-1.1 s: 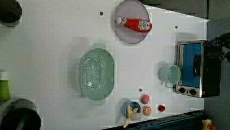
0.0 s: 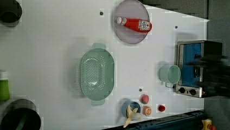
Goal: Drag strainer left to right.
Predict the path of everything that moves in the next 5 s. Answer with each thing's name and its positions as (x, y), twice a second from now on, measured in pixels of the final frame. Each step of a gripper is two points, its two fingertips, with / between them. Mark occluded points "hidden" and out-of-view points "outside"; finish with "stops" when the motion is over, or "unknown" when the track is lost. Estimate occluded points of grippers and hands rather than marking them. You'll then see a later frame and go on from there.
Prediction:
green oval strainer: (97, 74) (97, 74) (97, 74) (98, 75) (100, 74) (103, 73) (119, 73) (131, 71) (143, 69) (151, 69) (154, 70)
black robot gripper: (187, 63)/(195, 84) (115, 71)/(125, 90) (97, 70)/(102, 89) (96, 68)/(100, 86) (101, 67)/(104, 84) (107, 62)/(108, 78) (123, 65)/(124, 80) (134, 63)/(136, 78) (146, 61)/(147, 76) (154, 62)/(155, 76) (156, 63)/(157, 77)

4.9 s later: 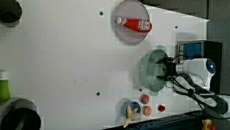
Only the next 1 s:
black robot gripper: (156, 63)/(156, 76) (162, 63)/(166, 77) (196, 58)/(203, 74)

